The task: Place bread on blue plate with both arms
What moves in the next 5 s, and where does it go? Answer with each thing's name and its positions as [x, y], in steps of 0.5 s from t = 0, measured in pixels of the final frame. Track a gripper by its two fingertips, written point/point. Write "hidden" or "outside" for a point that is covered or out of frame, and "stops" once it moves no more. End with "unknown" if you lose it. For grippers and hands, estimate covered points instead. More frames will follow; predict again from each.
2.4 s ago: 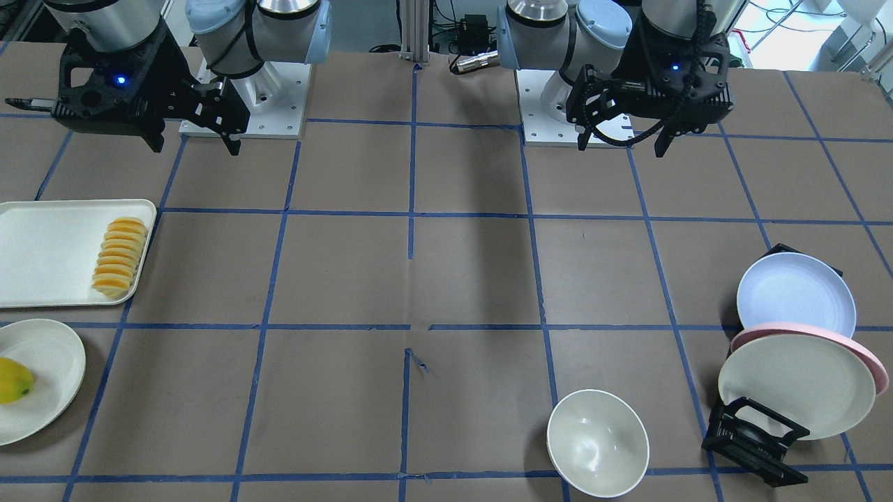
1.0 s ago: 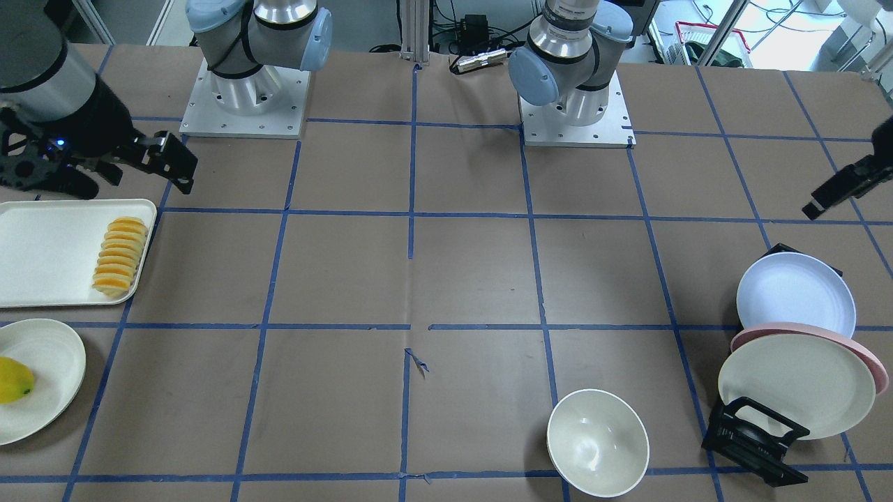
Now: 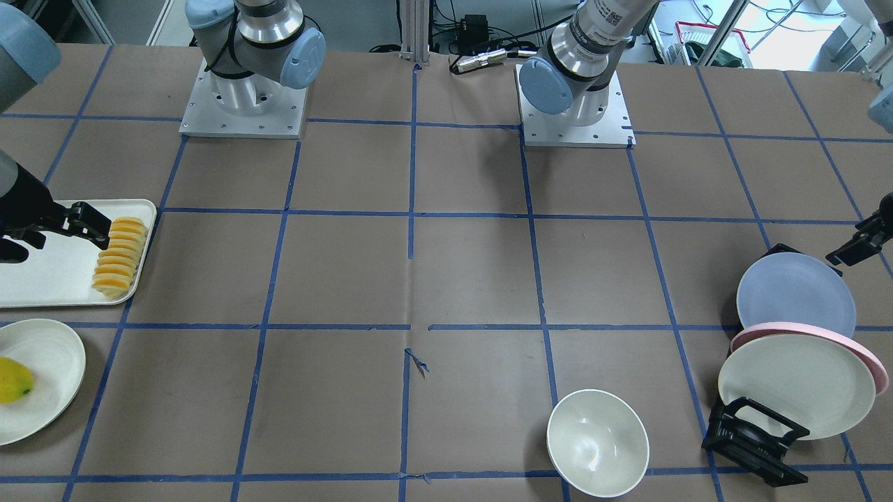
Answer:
ridged yellow bread: [120, 257] [120, 257] [119, 257] [118, 257] [116, 257] [101, 258] [81, 249] [82, 241] [130, 239] [181, 240] [245, 253]
blue plate: [795, 300] [795, 300] [796, 300] [797, 300] [798, 300] [807, 285] [789, 237] [720, 209] [567, 253] [452, 296] [424, 304]
robot's left gripper: [860, 231]/[832, 260] [849, 243]/[823, 272] [842, 259]/[820, 284] [830, 270]/[823, 279] [829, 275]/[829, 275] [842, 261]/[842, 261] [856, 200]/[856, 200] [774, 176]/[774, 176] [624, 236]/[624, 236] [501, 284]/[501, 284] [465, 288]/[462, 288]
robot's right gripper: [106, 244]/[46, 244] [124, 256]/[69, 256] [129, 260]/[80, 260] [136, 260]/[89, 260] [129, 262]/[104, 262] [110, 263]/[100, 263] [77, 257]/[67, 257] [80, 247]/[73, 247] [132, 246]/[125, 245] [186, 248]/[180, 247] [233, 253]/[227, 252]

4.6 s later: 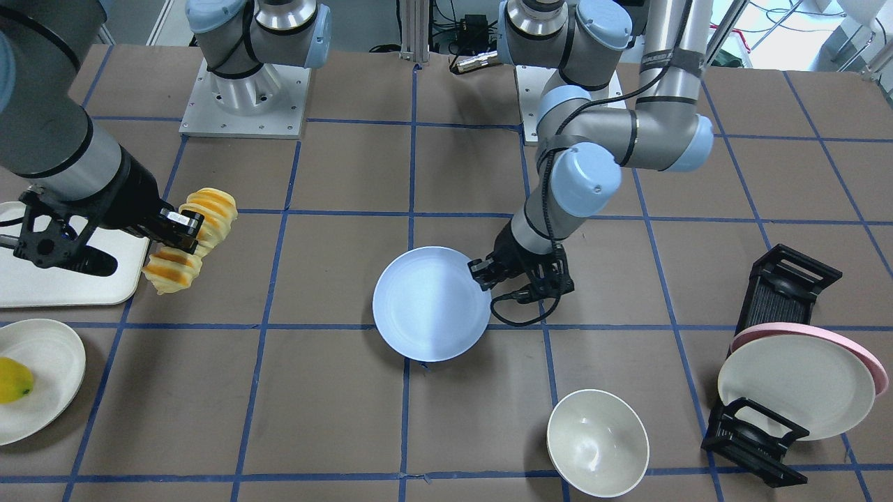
ridged yellow bread: [191, 240] [258, 257] [325, 273] [373, 287] [403, 298] [410, 300] stops
blue plate: [431, 304] [423, 305] [414, 305] stops
robot's left gripper: [485, 285]/[485, 285] [472, 289]/[463, 291] [542, 292]/[492, 297] [609, 228]/[546, 230] [630, 175]/[564, 171] [655, 163]/[586, 160] [661, 167]/[591, 160] [672, 164]/[602, 159] [674, 164]/[605, 161] stops
robot's right gripper: [194, 249]/[187, 247] [245, 258]/[239, 256] [320, 279]/[314, 278] [387, 287]/[381, 287] [408, 298]/[403, 298] [419, 301]/[407, 301] [437, 298]/[389, 299] [387, 286]/[332, 285] [284, 223]/[221, 219] [256, 175]/[190, 168] [249, 174]/[184, 167]

